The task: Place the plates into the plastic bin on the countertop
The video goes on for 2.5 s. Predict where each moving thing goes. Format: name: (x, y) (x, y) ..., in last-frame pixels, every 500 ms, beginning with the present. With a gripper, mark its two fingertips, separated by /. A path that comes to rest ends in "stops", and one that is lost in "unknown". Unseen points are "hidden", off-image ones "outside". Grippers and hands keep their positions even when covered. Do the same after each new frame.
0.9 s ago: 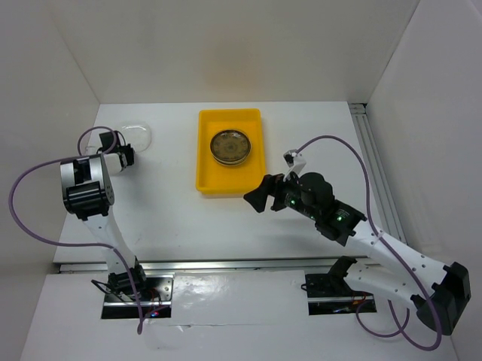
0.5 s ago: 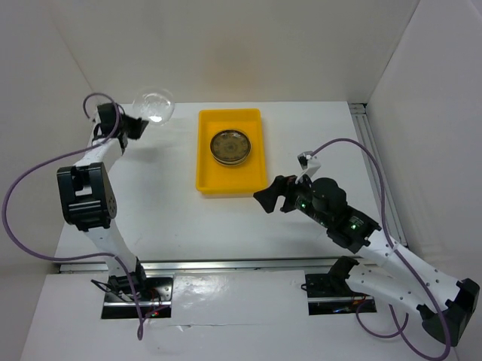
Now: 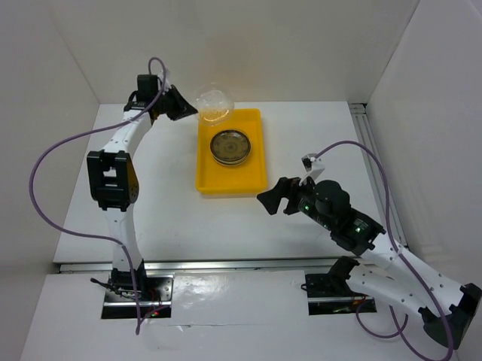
clear plastic plate: (214, 105) (224, 123) (228, 137) (230, 144) stops
robot's left gripper: (197, 111)/(197, 111) (207, 126)/(207, 126) (211, 137)/(211, 137) (206, 136)/(216, 132) (185, 128)/(205, 121) (150, 184)/(175, 181)
robot's right gripper: (258, 195)/(280, 190) (262, 199)/(283, 195) (264, 203)/(285, 199) (264, 203)/(285, 199) (267, 201)/(289, 199) (282, 193)/(307, 192)

